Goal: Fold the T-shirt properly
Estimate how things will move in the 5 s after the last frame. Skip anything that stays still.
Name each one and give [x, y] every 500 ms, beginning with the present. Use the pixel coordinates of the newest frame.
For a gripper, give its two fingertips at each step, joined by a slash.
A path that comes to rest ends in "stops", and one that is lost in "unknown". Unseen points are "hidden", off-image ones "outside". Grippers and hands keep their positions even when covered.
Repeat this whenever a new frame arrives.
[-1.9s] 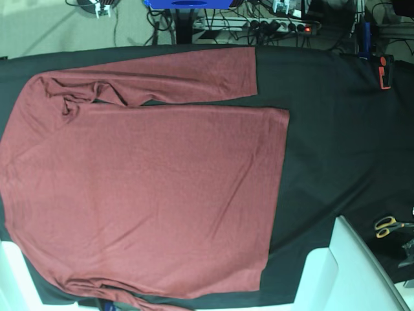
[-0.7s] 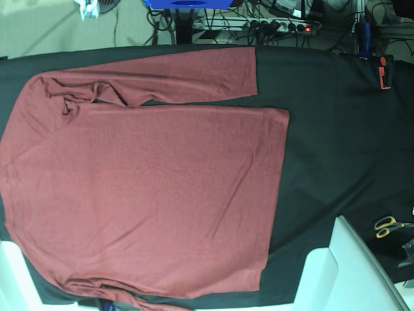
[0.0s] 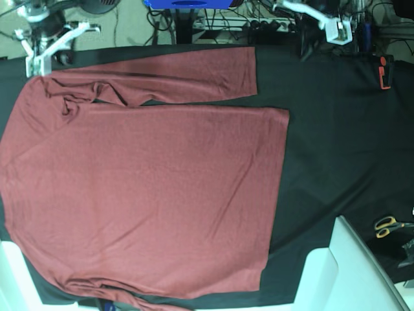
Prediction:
red long-sleeve T-shirt: [141, 179] [141, 179] [141, 179] [141, 179] [141, 179] [141, 179] [141, 181] [138, 187] [137, 192] stops
robot's left gripper: [305, 58]/[305, 58] [297, 75]/[282, 75] [282, 66]/[268, 66] [257, 68]/[243, 67] [249, 72]/[243, 72] [246, 73]/[245, 73] [245, 73]/[244, 73] [235, 111]/[234, 111] [234, 183]/[233, 183] [215, 214]/[214, 214] [209, 219]/[209, 219]
robot's right gripper: [69, 66]/[64, 66] [62, 99]/[31, 102] [48, 91]/[22, 87] [47, 92]/[22, 89] [47, 93]/[22, 89] [28, 138]/[27, 138] [36, 137]/[36, 137] stops

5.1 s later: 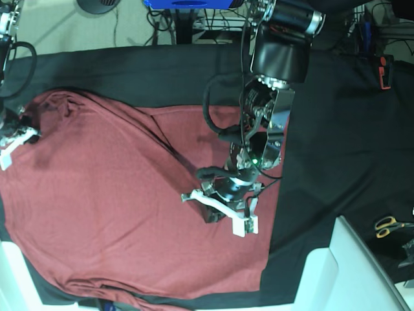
robot's left gripper: [210, 220]/[210, 220] [216, 229]/[215, 229] [222, 211]/[221, 211] [223, 231]/[222, 231] [235, 225]/[215, 229] [274, 171]/[252, 171] [286, 106]/[265, 103] stops
robot's right gripper: [37, 139]/[36, 139] [36, 137]/[36, 137] [37, 138]/[36, 138] [37, 138]/[37, 138] [37, 138]/[37, 138] [40, 160]/[40, 160] [67, 113]/[44, 118] [76, 103]/[53, 111] [70, 109]/[48, 116] [55, 114]/[55, 114] [42, 141]/[41, 141]

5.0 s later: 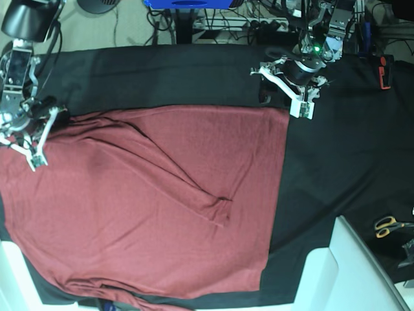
robot's left gripper: [285, 105]/[264, 103] [285, 106]/[264, 103] [285, 106]/[264, 103] [280, 112]/[259, 110] [294, 108]/[268, 115] [295, 103]/[272, 111] [294, 102]/[271, 109] [292, 103]/[269, 110] [290, 103]/[267, 111] [284, 110]/[264, 120] [285, 114]/[265, 127]
robot's right gripper: [42, 141]/[41, 141] [44, 154]/[44, 155] [55, 159]/[55, 159] [33, 194]/[4, 194] outside [4, 162]/outside [9, 159]/[2, 142] [20, 164]/[13, 149] [20, 153]/[17, 147] [20, 148]/[20, 147] [19, 147]/[18, 146]

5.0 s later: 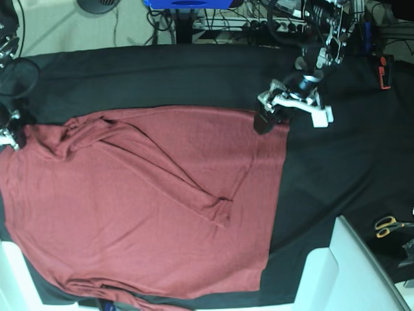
red long-sleeve T-shirt: [139, 199] [139, 199] [139, 199] [139, 199] [138, 199] [138, 197] [140, 190] [142, 178] [142, 172] [142, 171] [142, 176]
robot's left gripper: [285, 114]/[265, 127] [315, 107]/[298, 124] [289, 120]/[270, 136] [279, 124]/[261, 140] [264, 124]/[263, 124] [270, 122]/[270, 122] [285, 115]/[284, 116] [297, 110]/[297, 110] [298, 99]/[298, 99] [296, 99]/[296, 100] [296, 121]/[296, 121]
robot's right gripper: [19, 147]/[18, 146] [19, 147]/[18, 146] [19, 147]/[18, 146] [19, 147]/[18, 146] [19, 147]/[19, 146] [13, 142]/[13, 141] [12, 132]/[12, 131] [8, 114]/[8, 114] [8, 106]/[7, 105] [10, 114]/[10, 113] [10, 124]/[9, 123]

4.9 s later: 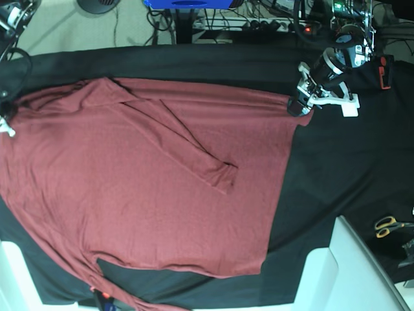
red long-sleeve T-shirt: [142, 175] [142, 180] [141, 183] [140, 187] [140, 191] stops
robot's left gripper: [296, 115]/[296, 116] [296, 117]/[296, 117] [291, 131]/[291, 131] [294, 136]/[294, 136] [300, 129]/[300, 129] [303, 131]/[303, 132] [296, 143]/[296, 143] [294, 146]/[294, 146] stops
robot's right gripper: [10, 119]/[10, 118] [20, 134]/[19, 134] [23, 140]/[23, 139] [16, 137]/[16, 136] [17, 142]/[17, 141] [16, 140]/[16, 139] [18, 148]/[18, 147] [20, 153]/[16, 145] [13, 169]/[3, 150] outside [21, 139]/[16, 121]

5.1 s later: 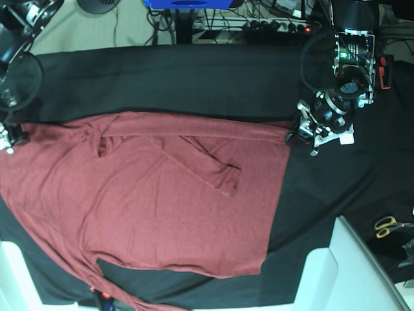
robot's left gripper: [293, 145]/[293, 145] [293, 145]/[293, 145] [293, 145]/[293, 145] [293, 145]/[293, 145] [293, 145]/[293, 146] [293, 145]/[293, 146] [294, 155]/[294, 156] [294, 157]/[294, 157] [293, 156]/[293, 156] [295, 158]/[294, 171] [301, 150]/[299, 161]
robot's right gripper: [21, 144]/[17, 126] [23, 139]/[19, 121] [20, 137]/[18, 131] [17, 146]/[17, 145] [20, 165]/[19, 165] [12, 165]/[12, 164] [9, 167]/[8, 166] [11, 163]/[10, 162] [8, 178]/[6, 159] [17, 179]/[11, 163] [46, 173]/[38, 167]

